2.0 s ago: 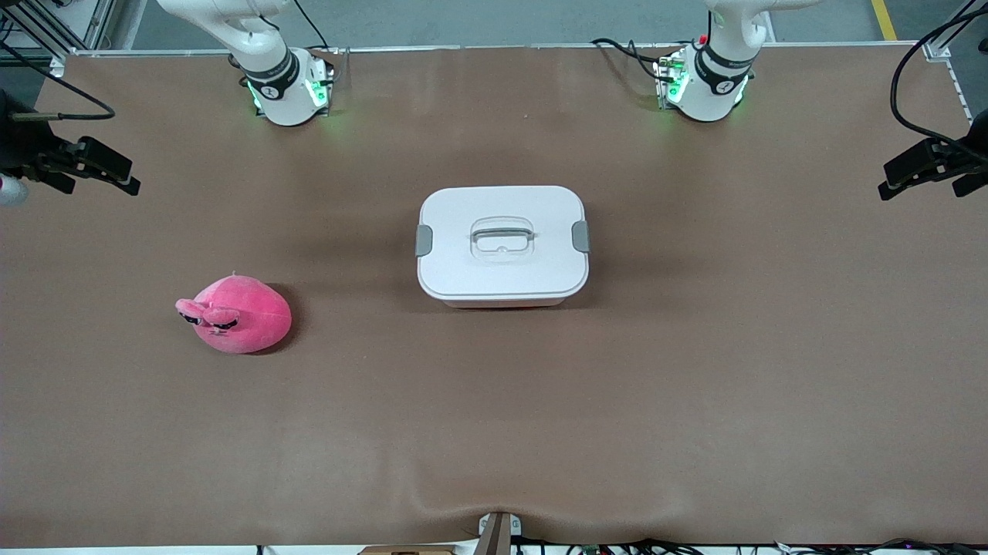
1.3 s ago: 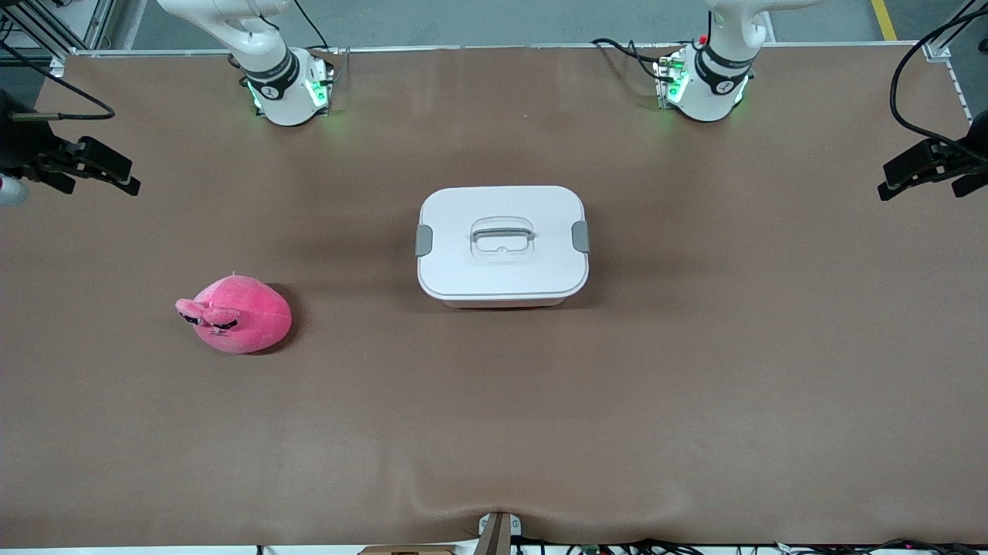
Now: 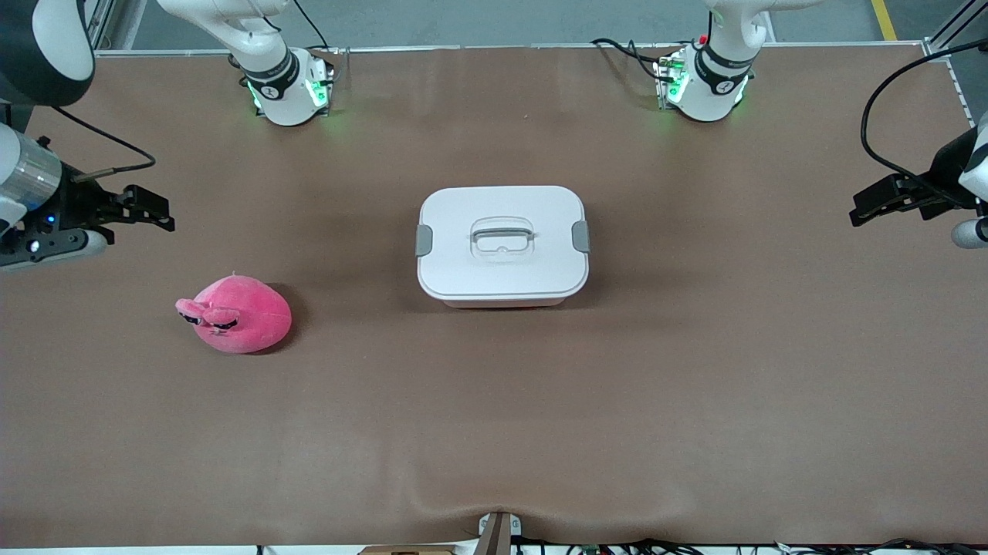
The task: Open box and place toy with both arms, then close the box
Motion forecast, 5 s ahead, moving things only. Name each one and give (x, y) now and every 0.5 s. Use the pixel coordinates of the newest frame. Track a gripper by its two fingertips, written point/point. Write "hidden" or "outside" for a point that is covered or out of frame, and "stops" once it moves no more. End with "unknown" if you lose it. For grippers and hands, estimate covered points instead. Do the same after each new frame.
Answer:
pink plush toy: (239, 315) (239, 315) (239, 315) (239, 315) (239, 315) (239, 315) (239, 314) (239, 312) (235, 319) (223, 322) (209, 319)
robot's left gripper: (855, 221)/(919, 215) (816, 238)/(876, 226) (784, 246)/(841, 229) (749, 259)/(802, 236) (697, 270)/(744, 242) (654, 278)/(695, 244) (621, 279)/(654, 240) (580, 274)/(605, 231) (539, 267)/(555, 224) (523, 268)/(530, 223) (507, 261)/(508, 217)
robot's right gripper: (115, 239)/(171, 226) (132, 259)/(184, 242) (148, 277)/(198, 257) (173, 299)/(221, 278) (190, 316)/(235, 295) (198, 320)/(242, 298) (205, 327)/(245, 303) (218, 316)/(231, 307) (209, 316)/(214, 313) (197, 319)/(203, 315) (177, 313)/(183, 308)

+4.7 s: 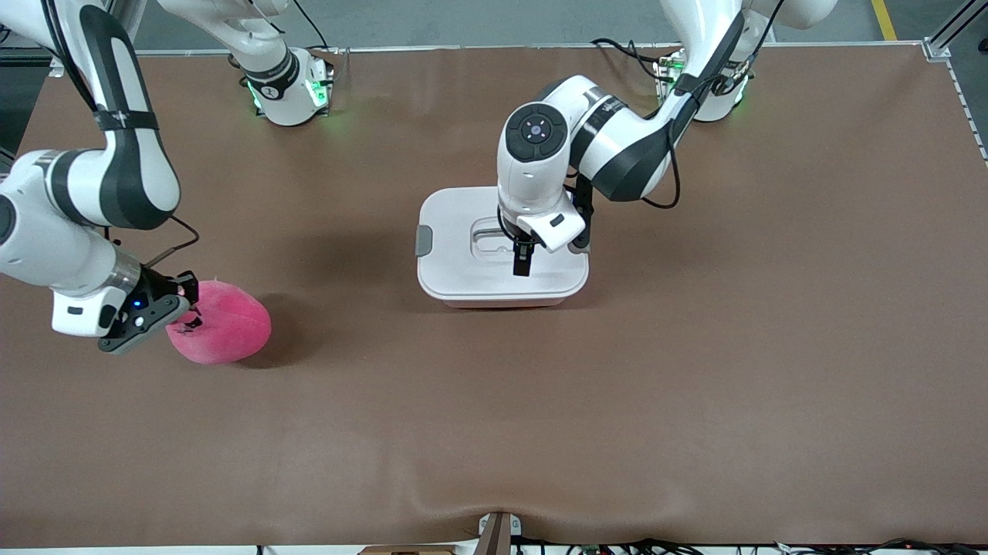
pink plush toy: (216, 322) (204, 316) (190, 314) (192, 310) (215, 307) (254, 296) (286, 282) (320, 267) (350, 254) (376, 244) (408, 234)
white box lid with grey handle: (502, 242) (502, 242) (502, 242) (502, 246) (501, 247) (497, 239) (509, 235) (551, 248) (601, 266) (656, 284) (685, 290)
robot's left gripper: (520, 267)/(524, 223) (501, 257)/(503, 214) (504, 261)/(504, 221) (504, 247)/(504, 238) (503, 243)/(503, 240) (497, 231)/(496, 228) (512, 228)/(512, 224) (547, 241)/(547, 238) (605, 261)/(605, 257) (662, 279)/(661, 275) (706, 287)/(706, 283)
robot's right gripper: (188, 317)/(194, 313) (173, 311)/(180, 307) (156, 310)/(162, 305) (149, 306)/(155, 300) (179, 300)/(185, 294) (235, 287)/(239, 280) (274, 265)/(276, 257) (321, 249)/(321, 242) (354, 231)/(352, 225) (382, 217)/(378, 212) (433, 192)/(428, 188)

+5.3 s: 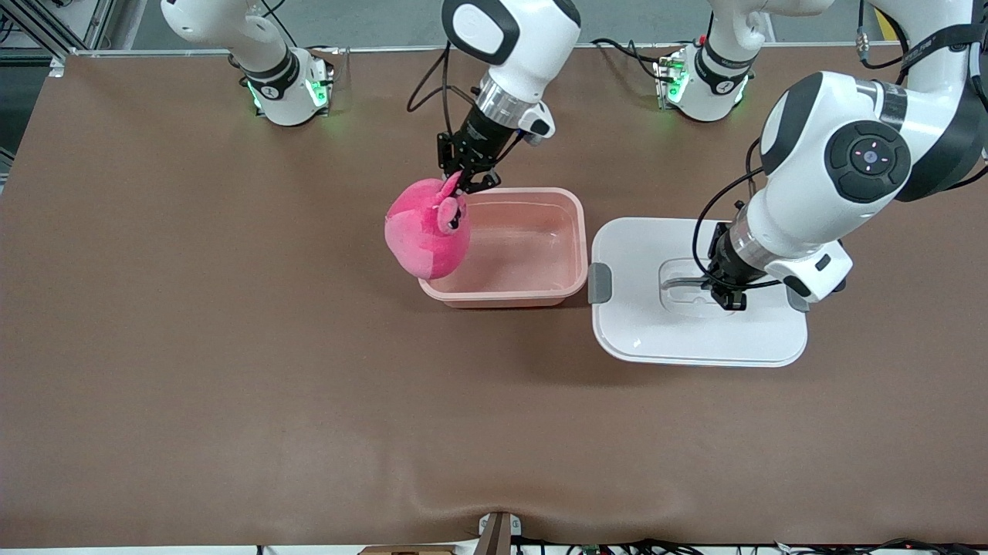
pink plush toy: (426, 228) (453, 232) (506, 254) (506, 254) (506, 254) (506, 254) (506, 254) (506, 254) hidden hidden hidden
white box lid with grey handle: (698, 291) (706, 293) (708, 293) (697, 289) (685, 284) (661, 277) (623, 268) (586, 258) (554, 252) (526, 249) (507, 243)
robot's left gripper: (707, 287)/(706, 283) (714, 288)/(714, 284) (718, 288)/(718, 284) (717, 288)/(717, 283) (703, 283)/(703, 279) (670, 272)/(670, 268) (637, 259)/(637, 255) (595, 253)/(595, 249) (548, 247)/(548, 244) (528, 245)/(527, 241) (510, 236)/(510, 233)
robot's right gripper: (448, 199)/(443, 194) (467, 203)/(440, 176) (447, 219)/(419, 178) (334, 300)/(332, 250) (156, 350)/(187, 299) (94, 320)/(147, 283) (75, 260)/(132, 233) (80, 237)/(140, 227) (93, 224)/(148, 221) (70, 207)/(128, 205) (62, 204)/(123, 202)

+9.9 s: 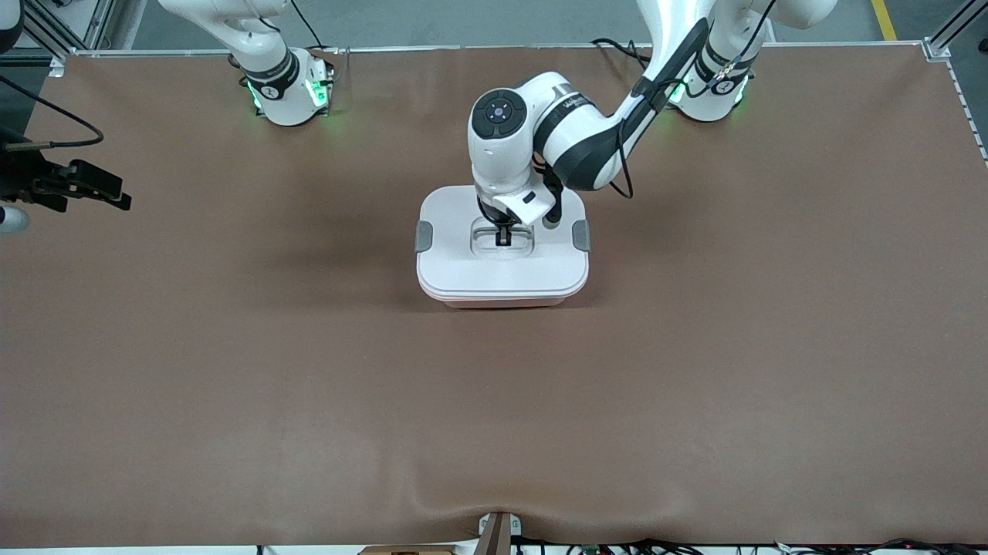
robot's left gripper: (504, 235)/(504, 232) (506, 238)/(506, 234) (505, 238)/(506, 235) (506, 243)/(506, 240) (508, 247)/(508, 242) (518, 263)/(519, 230) (541, 276)/(550, 232) (604, 299)/(619, 252) (669, 317)/(688, 269) (706, 305)/(735, 260) (752, 286)/(796, 249)

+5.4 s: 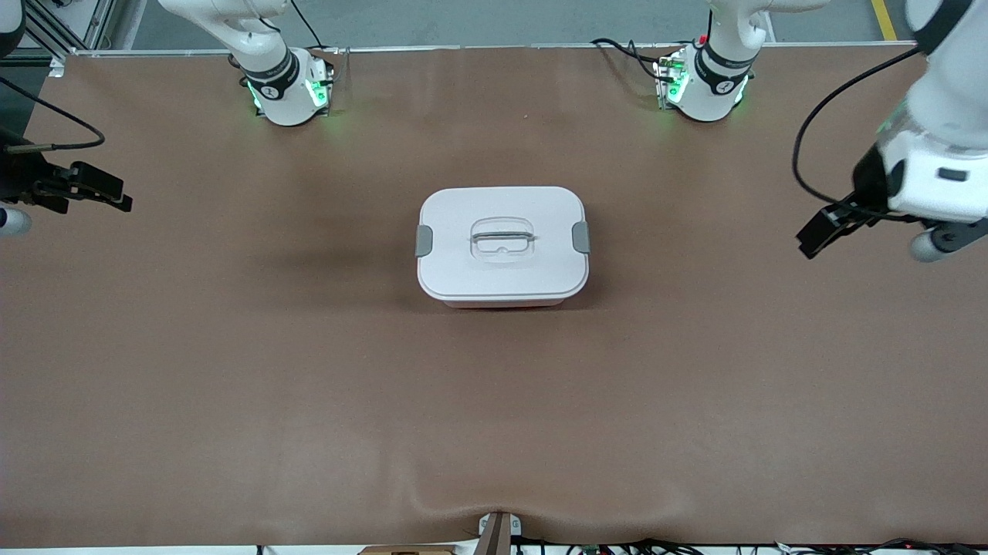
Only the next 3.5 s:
robot's left gripper: (809, 253)/(863, 223) (827, 204)/(889, 183) (848, 171)/(917, 158) (858, 158)/(927, 148) (854, 167)/(922, 159) (851, 170)/(919, 163) (852, 178)/(919, 171) (852, 179)/(919, 171)

